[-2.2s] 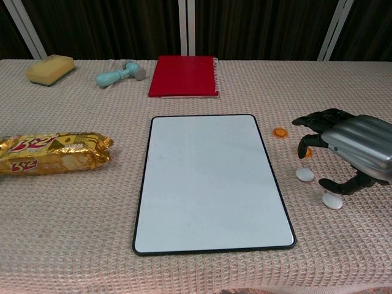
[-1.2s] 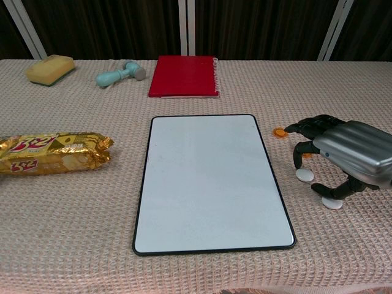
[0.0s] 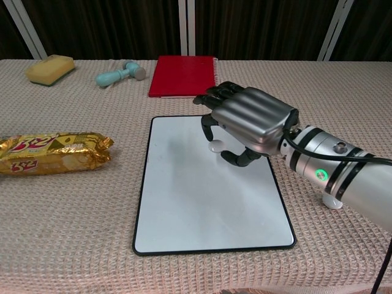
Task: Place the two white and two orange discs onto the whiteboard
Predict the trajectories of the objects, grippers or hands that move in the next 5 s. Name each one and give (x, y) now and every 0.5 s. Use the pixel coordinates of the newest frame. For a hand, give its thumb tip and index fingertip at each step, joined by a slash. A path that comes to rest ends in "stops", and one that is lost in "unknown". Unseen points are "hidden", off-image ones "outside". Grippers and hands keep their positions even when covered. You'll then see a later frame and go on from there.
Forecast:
white disc: (217, 146) (201, 151) (198, 153) stops
white disc: (333, 201) hidden (333, 201) (333, 201) (333, 201) (333, 201) (300, 161) (253, 147) (227, 151) (219, 152) (215, 152)
five-fingered robot hand: (222, 154)/(210, 140) (210, 156)/(187, 132) (283, 169)/(253, 138) (349, 196)/(320, 166) (349, 212)/(326, 187) (338, 211)/(322, 193) (304, 170)/(291, 154) (255, 156)/(245, 141) (229, 158)/(220, 145) (222, 159)/(212, 147) (217, 159)/(208, 148)

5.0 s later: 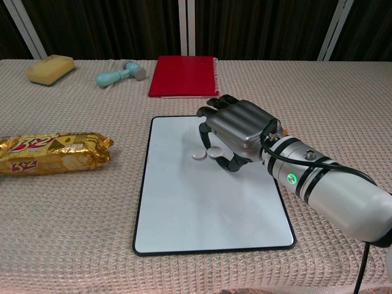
orange disc: hidden hidden hidden hidden (304, 151) (304, 151) (302, 150) (281, 145) (221, 160) (200, 176) (196, 177)
five-fingered robot hand: (217, 159)/(208, 148) (217, 161)/(200, 140) (216, 163)/(191, 131) (258, 159)/(235, 127) (308, 154)/(288, 124) (312, 160)/(300, 141) (306, 158)/(296, 143) (284, 154)/(275, 138) (226, 169)/(214, 153) (206, 183)/(191, 166) (223, 166)/(201, 141)

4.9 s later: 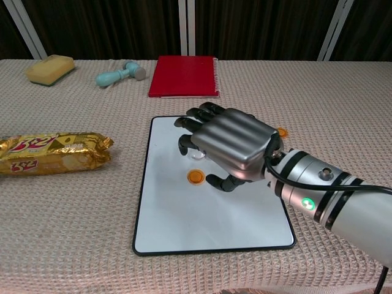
orange disc: (280, 132) (280, 132) (280, 132) (280, 132) (280, 132) (272, 124) (228, 172) (217, 176) (214, 175) stops
five-fingered robot hand: (208, 178)/(184, 153) (287, 119)/(268, 93) (293, 133)/(276, 109) (285, 142)/(273, 123) (284, 140)/(276, 127) (275, 133)/(267, 118) (235, 180)/(221, 165) (224, 183)/(209, 170) (221, 182)/(207, 170) (220, 182)/(206, 170) (218, 182)/(205, 171)

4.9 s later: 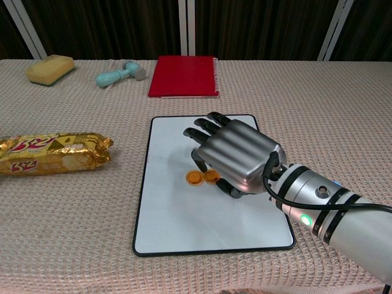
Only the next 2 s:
five-fingered robot hand: (218, 182)/(205, 171) (218, 183)/(205, 171) (223, 183)/(196, 159) (260, 158)/(228, 107) (311, 121)/(282, 45)

